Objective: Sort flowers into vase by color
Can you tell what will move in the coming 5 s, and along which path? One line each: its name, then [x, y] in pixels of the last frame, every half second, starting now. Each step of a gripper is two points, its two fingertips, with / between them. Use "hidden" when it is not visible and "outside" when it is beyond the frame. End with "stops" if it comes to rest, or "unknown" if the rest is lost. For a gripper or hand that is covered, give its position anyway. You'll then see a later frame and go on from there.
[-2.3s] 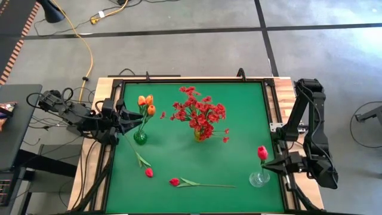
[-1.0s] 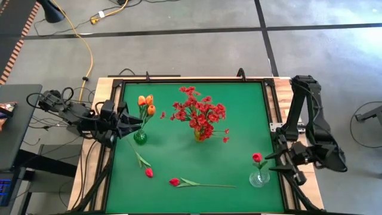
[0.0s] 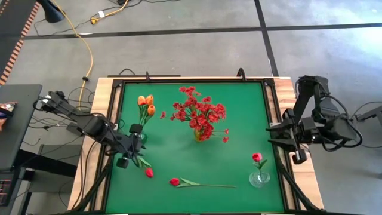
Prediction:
red tulip: [140, 159] [140, 159] [140, 159] [140, 159] hidden hidden [154, 158] [158, 140] [174, 113] [196, 103] [197, 100]
robot's left gripper: [146, 150]/[144, 155] [139, 148]/[137, 153] [144, 158]/[141, 162] [146, 163]/[143, 167] [147, 163]/[144, 167] [147, 167]/[147, 167] [165, 162]/[165, 162] [168, 148]/[168, 148] [179, 110]/[179, 110] [192, 91]/[192, 91] [193, 89]/[193, 89]
robot's right gripper: [269, 141]/[267, 130] [268, 146]/[265, 135] [268, 145]/[265, 135] [268, 149]/[266, 137] [268, 149]/[266, 137] [268, 149]/[266, 137] [268, 148]/[266, 137] [273, 144]/[271, 131] [265, 115]/[266, 104] [257, 108]/[261, 91] [217, 111]/[218, 97]

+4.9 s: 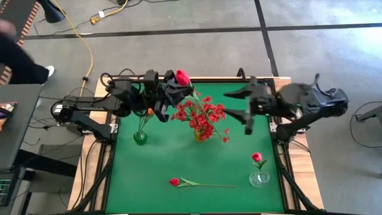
red tulip: [197, 100] [197, 100] [199, 96] [201, 91] [203, 85] [227, 72] [251, 76] [265, 100] [275, 129] [283, 148] [284, 161]
robot's left gripper: [193, 89]/[193, 89] [194, 89]/[194, 89] [194, 85]/[194, 85] [194, 86]/[194, 86] [193, 81]/[193, 87] [178, 82]/[178, 90] [168, 87]/[169, 96] [168, 86]/[169, 95] [168, 85]/[169, 94] [166, 81]/[168, 89] [165, 79]/[168, 86]
robot's right gripper: [223, 110]/[224, 95] [206, 118]/[206, 105] [203, 115]/[203, 103] [203, 105]/[203, 102] [205, 101]/[205, 101] [225, 87]/[225, 86] [246, 92]/[246, 92] [262, 123]/[262, 123] [275, 143]/[275, 143] [280, 158]/[280, 158] [275, 167]/[275, 167]

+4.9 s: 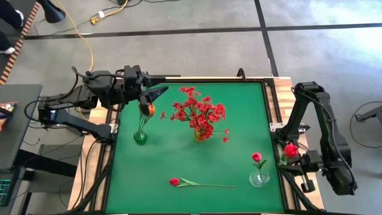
red tulip: [285, 158] [279, 174] [279, 182] [272, 178] [265, 173] [262, 175] stops
robot's left gripper: [166, 80]/[168, 87] [165, 78]/[168, 84] [165, 77]/[167, 83] [165, 78]/[167, 83] [165, 78]/[168, 84] [165, 79]/[168, 85] [167, 82]/[168, 90] [173, 116]/[171, 126] [177, 158]/[173, 168] [184, 163]/[181, 173] [193, 165]/[192, 175]
robot's right gripper: [277, 166]/[277, 166] [272, 176]/[272, 176] [267, 181]/[267, 179] [267, 179]/[267, 177] [260, 174]/[260, 169] [263, 179]/[262, 169] [277, 181]/[273, 174] [281, 167]/[276, 162] [275, 157]/[271, 154] [266, 146]/[264, 142] [262, 132]/[259, 128]

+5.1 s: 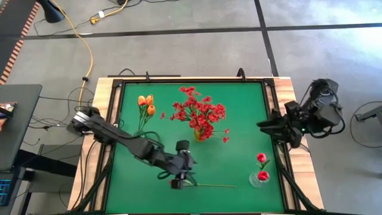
red tulip: [197, 183] [197, 183] [197, 183] [196, 182] [196, 180] [189, 157] [189, 130] [195, 130] [194, 129] [195, 130] [197, 133]
robot's left gripper: [195, 164]/[194, 173] [202, 177]/[201, 185] [200, 181]/[200, 189] [198, 184]/[198, 187] [199, 179]/[199, 179] [191, 158]/[191, 158] [193, 129]/[193, 129] [200, 123]/[200, 123] [200, 121]/[200, 121] [199, 124]/[199, 124] [204, 131]/[204, 131]
robot's right gripper: [261, 130]/[257, 125] [255, 126]/[252, 122] [254, 130]/[252, 125] [259, 127]/[256, 123] [259, 127]/[256, 123] [261, 125]/[258, 118] [253, 133]/[255, 123] [229, 117]/[233, 110] [210, 117]/[212, 113] [205, 120]/[207, 116] [205, 116]/[206, 113]

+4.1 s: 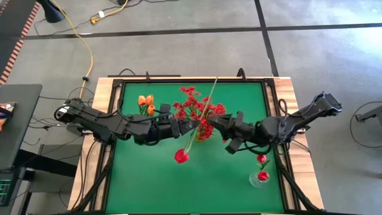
red tulip: [194, 128] [196, 131] [198, 133] [199, 136] [203, 134] [207, 132] [235, 118] [265, 120] [283, 124] [284, 136] [284, 155]
robot's left gripper: [200, 121]/[200, 121] [199, 125]/[199, 125] [205, 132]/[205, 132] [206, 131]/[206, 131] [205, 130]/[205, 130] [204, 129]/[206, 130] [183, 104]/[185, 109] [180, 120]/[181, 130] stops
robot's right gripper: [208, 119]/[209, 115] [205, 120]/[207, 117] [205, 116]/[206, 113] [205, 118]/[205, 115] [205, 120]/[206, 119] [207, 119]/[207, 119] [234, 104]/[234, 103] [265, 126]/[265, 125] [276, 131]/[276, 130] [277, 150]/[277, 149] [281, 168]/[280, 167]

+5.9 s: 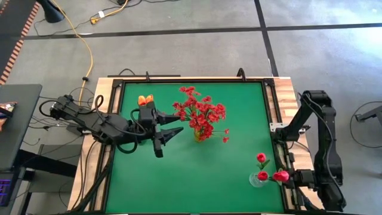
red tulip: [276, 177] [275, 178] [275, 176] [276, 175] [273, 171] [265, 169] stops
robot's left gripper: [180, 118]/[183, 127] [180, 118]/[183, 127] [180, 117]/[183, 127] [181, 115]/[184, 124] [181, 115]/[184, 124] [181, 116]/[184, 125] [181, 116]/[184, 125] [181, 118]/[184, 128] [183, 126]/[184, 136] [167, 119]/[167, 130] [156, 100]/[157, 109]
robot's right gripper: [269, 178]/[269, 178] [267, 176]/[267, 175] [273, 179]/[273, 178] [272, 175]/[272, 174] [270, 175]/[269, 171] [272, 174]/[269, 165] [277, 174]/[271, 163] [274, 159]/[269, 150] [259, 128]/[259, 121] [244, 126]/[246, 118] [245, 110]/[247, 106]

